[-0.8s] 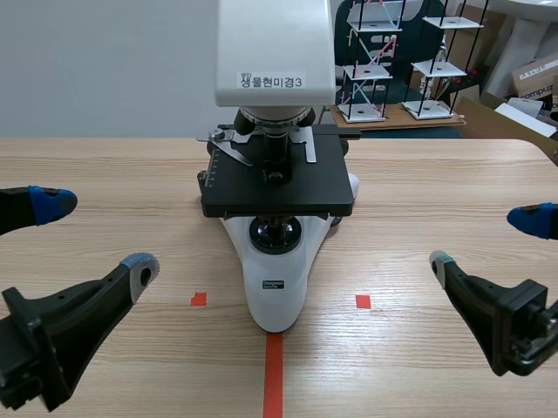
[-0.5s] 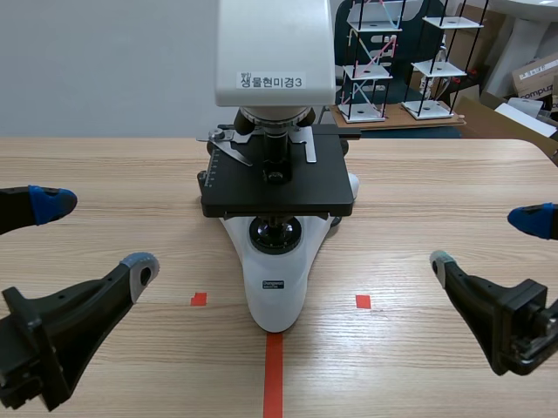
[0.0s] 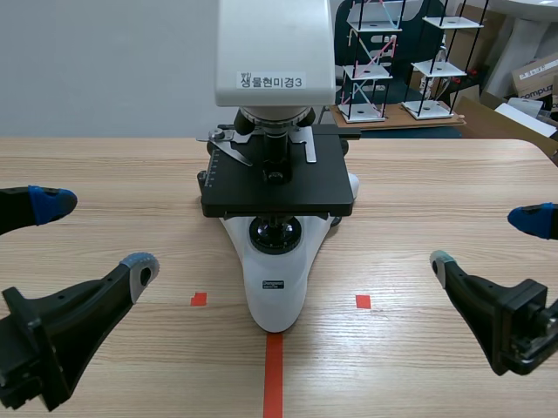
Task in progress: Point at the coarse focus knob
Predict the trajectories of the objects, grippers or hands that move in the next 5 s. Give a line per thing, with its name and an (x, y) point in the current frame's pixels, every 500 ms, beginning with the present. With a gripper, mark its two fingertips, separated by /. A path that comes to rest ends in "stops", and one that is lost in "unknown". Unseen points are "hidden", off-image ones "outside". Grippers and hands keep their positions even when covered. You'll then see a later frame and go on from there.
right gripper: (509, 217)/(435, 256) (509, 217)/(435, 256) (485, 216)/(478, 219) (449, 86)/(442, 88) (413, 65)/(408, 67) (379, 79)/(374, 81) (361, 76)/(356, 78) (357, 80)/(353, 82) stops

